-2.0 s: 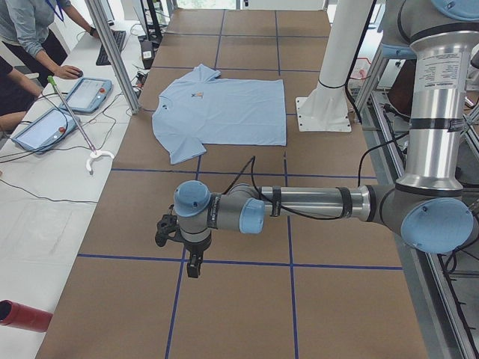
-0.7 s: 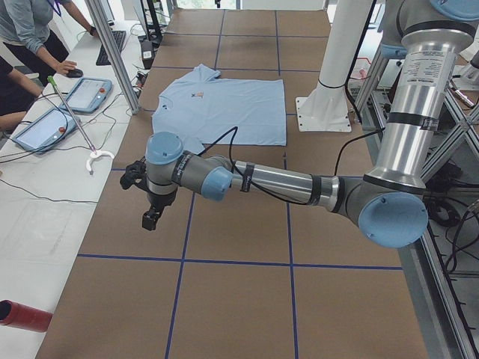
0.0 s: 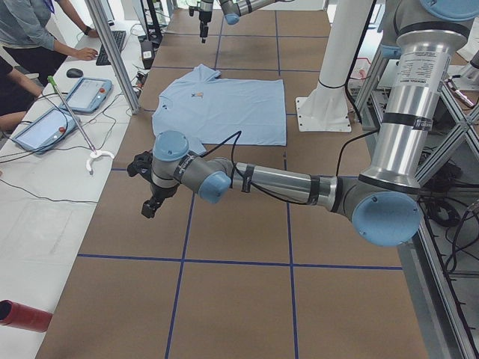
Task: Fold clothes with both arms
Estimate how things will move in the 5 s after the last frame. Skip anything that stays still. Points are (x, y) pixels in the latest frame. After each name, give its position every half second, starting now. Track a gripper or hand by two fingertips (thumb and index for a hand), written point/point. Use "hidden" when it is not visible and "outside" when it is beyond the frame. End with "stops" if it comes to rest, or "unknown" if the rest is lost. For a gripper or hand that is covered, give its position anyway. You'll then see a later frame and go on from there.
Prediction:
standing person's left-side hand: (94, 51)/(98, 55) (95, 51)/(99, 55) (96, 51)/(101, 54) (96, 51)/(102, 53) (97, 51)/(103, 53) (97, 51)/(103, 53) (97, 51)/(103, 53) (97, 50)/(103, 52) (100, 46)/(106, 49) stops
robot's left gripper: (152, 215)/(169, 197) (152, 214)/(170, 196) (152, 214)/(170, 196) (152, 215)/(170, 197) (152, 215)/(170, 197) (152, 214)/(170, 196) (151, 214)/(170, 196) (151, 213)/(169, 195) (155, 201)/(169, 182) (164, 170)/(171, 153) (169, 164)/(173, 149)
robot's right gripper: (204, 44)/(202, 38) (205, 61)/(203, 55) (203, 67)/(202, 61) (204, 68)/(202, 64) (201, 67)/(201, 66) (199, 67)/(199, 67) (195, 83)/(195, 83) (185, 92)/(185, 91) (184, 93)/(184, 87) (196, 80)/(199, 72) (205, 71)/(207, 64)

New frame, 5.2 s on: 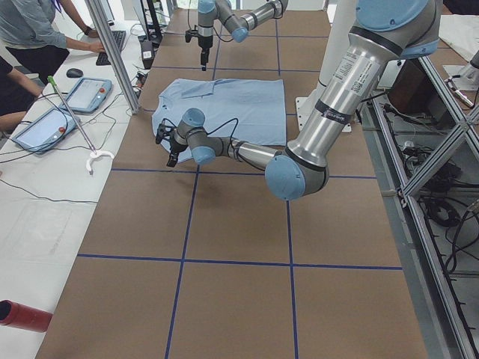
standing person's left-side hand: (102, 46)/(108, 49) (102, 46)/(108, 49) (101, 46)/(107, 49) (99, 47)/(105, 50) (90, 56)/(95, 60) (80, 65)/(85, 69) (77, 68)/(82, 72) (77, 69)/(82, 73) (77, 70)/(82, 73) (77, 70)/(82, 73) (81, 65)/(86, 69)
robot's left gripper: (169, 165)/(172, 151) (170, 164)/(172, 152) (170, 165)/(173, 154) (170, 164)/(173, 155) (170, 164)/(173, 156) (172, 160)/(172, 157) (174, 150)/(174, 149) (184, 130)/(184, 129) (182, 116)/(182, 116) (179, 116)/(179, 111) (181, 119)/(181, 105)

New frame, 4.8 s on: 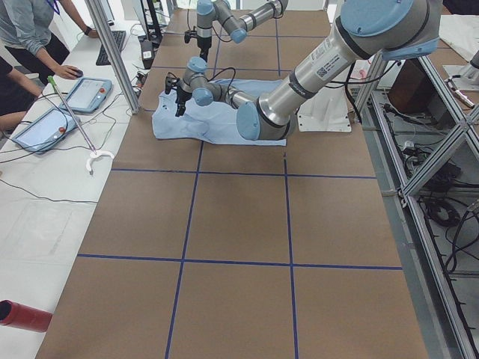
standing person's left-side hand: (77, 70)/(82, 73) (85, 60)/(90, 63) (94, 51)/(99, 54) (98, 45)/(104, 48) (98, 46)/(104, 48) (97, 48)/(103, 50) (96, 49)/(102, 51) (97, 42)/(103, 43) (90, 47)/(96, 49) (84, 53)/(90, 55) (81, 56)/(87, 59)
robot's left gripper: (178, 116)/(178, 105) (186, 122)/(187, 109) (199, 123)/(202, 110) (207, 121)/(210, 106) (211, 119)/(214, 104) (211, 118)/(214, 103) (211, 118)/(215, 103) (211, 118)/(215, 103) (212, 118)/(215, 103) (227, 131)/(228, 116) (260, 143)/(257, 128)
robot's right gripper: (204, 71)/(206, 63) (206, 73)/(209, 66) (229, 79)/(232, 72) (257, 79)/(260, 72) (273, 85)/(275, 78) (276, 86)/(278, 78) (278, 86)/(279, 82) (280, 84)/(280, 82) (280, 82)/(280, 82) stops

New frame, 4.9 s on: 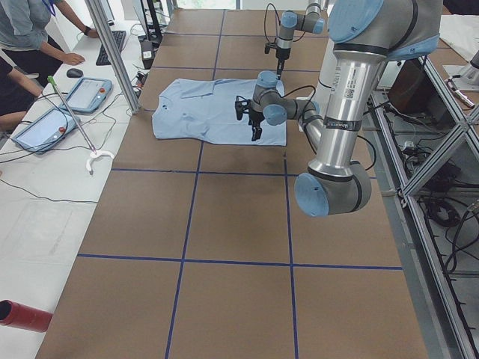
light blue t-shirt: (221, 111) (221, 111) (221, 111) (221, 111) (221, 111) (221, 111) (221, 111) (222, 111) (223, 109) (231, 110) (240, 111)
standing person's left-side hand: (79, 57)/(85, 60) (87, 51)/(93, 53) (94, 45)/(100, 47) (100, 39)/(106, 42) (100, 39)/(106, 41) (99, 39)/(105, 40) (98, 38)/(104, 40) (98, 38)/(104, 40) (98, 38)/(104, 40) (98, 40)/(104, 42) (98, 41)/(104, 44)
standing person's right-side hand: (94, 36)/(100, 36) (96, 35)/(102, 36) (97, 35)/(103, 35) (98, 34)/(104, 35) (100, 34)/(106, 35) (105, 33)/(111, 35) (110, 33)/(116, 34) (112, 32)/(118, 33) stops
robot's left gripper: (254, 141)/(251, 126) (277, 146)/(272, 133) (283, 148)/(278, 136) (285, 150)/(280, 139) (285, 149)/(281, 140) (285, 147)/(282, 141) (286, 146)/(283, 141) (285, 143)/(285, 143) (287, 136)/(287, 136) (305, 126)/(305, 126) (318, 120)/(318, 120)
robot's right gripper: (278, 80)/(278, 80) (277, 80)/(277, 80) (276, 80)/(277, 80) (276, 80)/(277, 80) (276, 80)/(276, 80) (275, 79)/(275, 79) (274, 79)/(275, 78) (274, 78)/(274, 78) (275, 76)/(275, 75) (285, 68)/(285, 68) (301, 58)/(301, 58)

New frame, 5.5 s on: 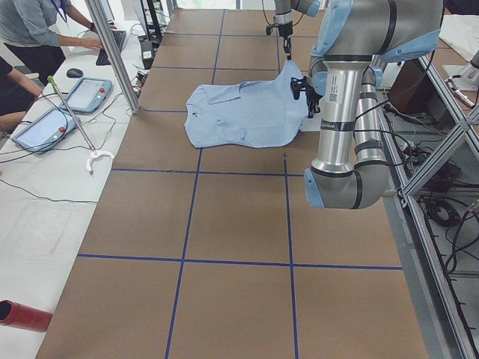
light blue t-shirt: (248, 112) (239, 114) (232, 114) (227, 114) (224, 115) (221, 116) stops
standing person's left-side hand: (97, 43)/(103, 46) (91, 47)/(97, 51) (86, 51)/(92, 55) stops
standing person's right-side hand: (111, 28)/(117, 28) (101, 32)/(107, 32) (95, 35)/(101, 35) stops
robot's left gripper: (310, 118)/(310, 118) (289, 121)/(289, 121) (267, 127)/(267, 127) (241, 128)/(241, 127) (219, 130)/(219, 130) (201, 141)/(201, 140) (199, 147)/(199, 147) (198, 144)/(198, 143) (196, 142)/(196, 142) stops
robot's right gripper: (290, 61)/(290, 60) (264, 64)/(264, 64) (241, 66)/(242, 66) (225, 65)/(225, 65) (209, 68)/(209, 68) (203, 72)/(204, 72) (199, 74)/(200, 74) stops

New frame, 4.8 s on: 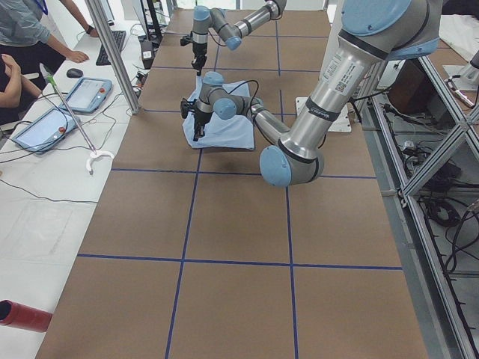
light blue t-shirt: (219, 116) (219, 116) (219, 116) (219, 117) (219, 117) (220, 116) (223, 115) (241, 104) (250, 100) (256, 99) (259, 98)
standing person's left-side hand: (83, 55)/(89, 58) (87, 50)/(93, 54) (91, 46)/(97, 49) (95, 42)/(101, 44) (92, 46)/(99, 49) (89, 49)/(96, 53) (88, 51)/(94, 55) stops
robot's left gripper: (195, 141)/(195, 141) (196, 143)/(194, 134) (200, 136)/(198, 123) (202, 133)/(203, 119) (206, 134)/(206, 121) (208, 134)/(208, 121) (208, 132)/(210, 119) (210, 130)/(213, 116) (213, 127)/(215, 113) (221, 125)/(223, 110) (249, 131)/(247, 117)
robot's right gripper: (199, 76)/(200, 76) (198, 78)/(202, 75) (216, 76)/(220, 72) (239, 82)/(241, 77) (244, 86)/(246, 80) (246, 86)/(247, 84) (253, 81)/(253, 81) (276, 74)/(276, 74) (299, 72)/(299, 72) (299, 73)/(298, 69) (274, 67)/(275, 63)

